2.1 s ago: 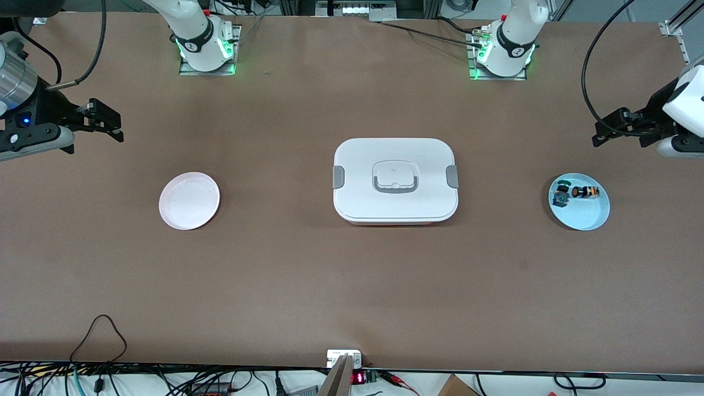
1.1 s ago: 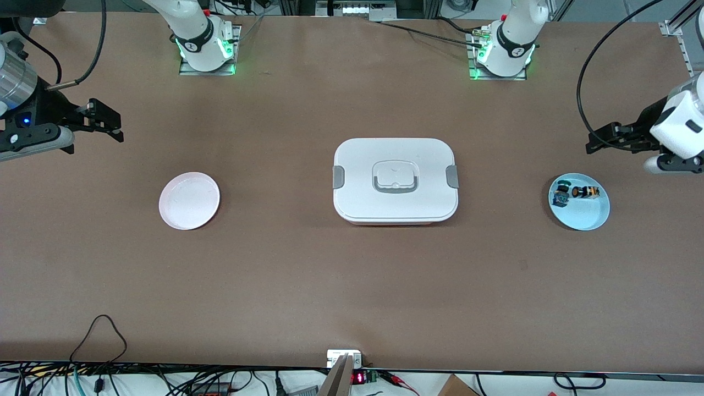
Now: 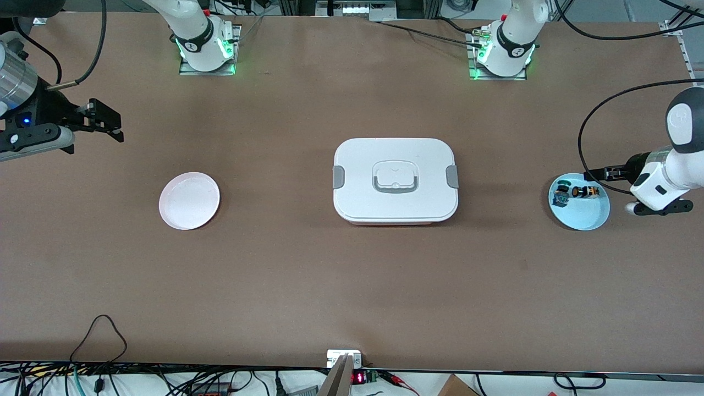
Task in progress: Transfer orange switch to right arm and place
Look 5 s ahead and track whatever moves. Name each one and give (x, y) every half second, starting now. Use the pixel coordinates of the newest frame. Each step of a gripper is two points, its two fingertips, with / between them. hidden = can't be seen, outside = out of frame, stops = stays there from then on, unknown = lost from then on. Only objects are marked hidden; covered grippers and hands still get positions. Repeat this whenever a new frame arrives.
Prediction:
robot's left gripper: (586, 176)/(618, 174) (582, 186)/(612, 183) (588, 194)/(617, 194) (580, 199)/(608, 199) (575, 196)/(603, 199) (576, 195)/(604, 200) (573, 192)/(601, 196) (570, 190)/(598, 194) stops

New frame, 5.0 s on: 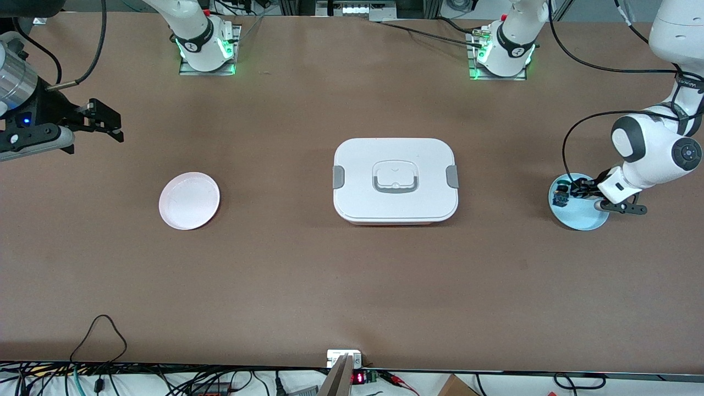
orange and black switch: (585, 191) (593, 188) (597, 187) (594, 184) (562, 177) (529, 170) (495, 163) (451, 151) (414, 139) (395, 139) (386, 138)
robot's left gripper: (572, 193)/(593, 196) (582, 192)/(603, 195) (586, 192)/(610, 198) (583, 191)/(608, 201) (558, 187)/(581, 203) (525, 168)/(539, 194) (483, 146)/(487, 177) (446, 131)/(441, 162) (409, 117)/(402, 147) (391, 121)/(385, 151) (382, 120)/(376, 149)
robot's right gripper: (74, 149)/(119, 139) (74, 149)/(119, 139) (74, 149)/(120, 139) (74, 149)/(119, 139) (72, 151)/(118, 141) (74, 152)/(119, 141) (85, 147)/(130, 135) (154, 146)/(188, 131) (222, 139)/(239, 126) (302, 132)/(311, 123) (357, 128)/(367, 122)

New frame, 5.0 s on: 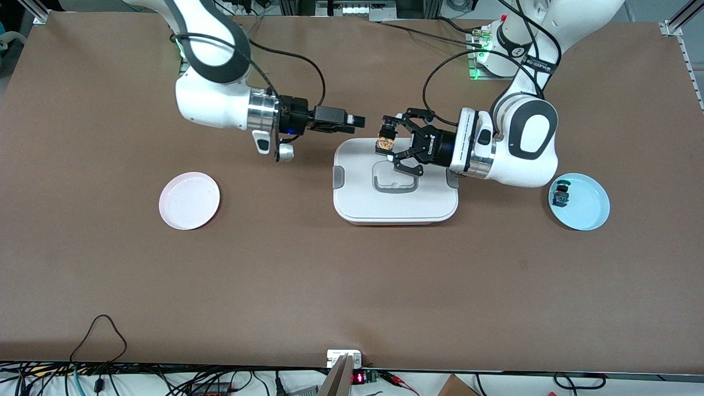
orange and black switch: (386, 137) (386, 139) (386, 140) (385, 140) (385, 140) (370, 148) (347, 160) (301, 159) (246, 147) (215, 142) (178, 147)
robot's left gripper: (382, 120)/(376, 149) (382, 121)/(376, 150) (382, 123)/(376, 152) (381, 122)/(375, 151) (381, 123)/(375, 152) (382, 122)/(375, 156) (386, 125)/(380, 164) (400, 131)/(395, 169) (447, 152)/(449, 192) (478, 148)/(478, 185) (511, 141)/(509, 176)
robot's right gripper: (354, 129)/(364, 123) (374, 121)/(384, 117) (385, 128)/(396, 124) (387, 136)/(397, 131) (392, 137)/(397, 134) (389, 140)/(394, 137) (375, 146)/(379, 143) (308, 156)/(308, 152) (243, 139)/(241, 134) (220, 140)/(224, 134) (174, 144)/(185, 140)

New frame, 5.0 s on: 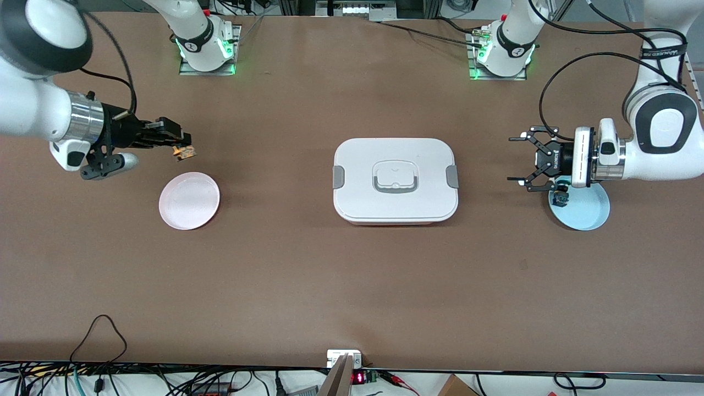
orange and black switch: (181, 146) (142, 152) (149, 162) (170, 178) (192, 193) (197, 200) stops
robot's left gripper: (509, 141)/(507, 177) (542, 144)/(546, 176) (578, 156)/(598, 181) (588, 154)/(621, 170) (568, 150)/(606, 159) (574, 147)/(614, 153) (590, 168)/(632, 168) (595, 169)/(637, 169) (596, 165)/(638, 165) stops
robot's right gripper: (177, 143)/(188, 139) (135, 147)/(150, 144) (143, 156)/(158, 154) (167, 176)/(180, 174) (185, 193)/(197, 192) (190, 200)/(201, 198) (185, 201)/(203, 199) (161, 190)/(193, 186) (108, 134)/(147, 129) (81, 110)/(124, 104) (75, 124)/(120, 118)

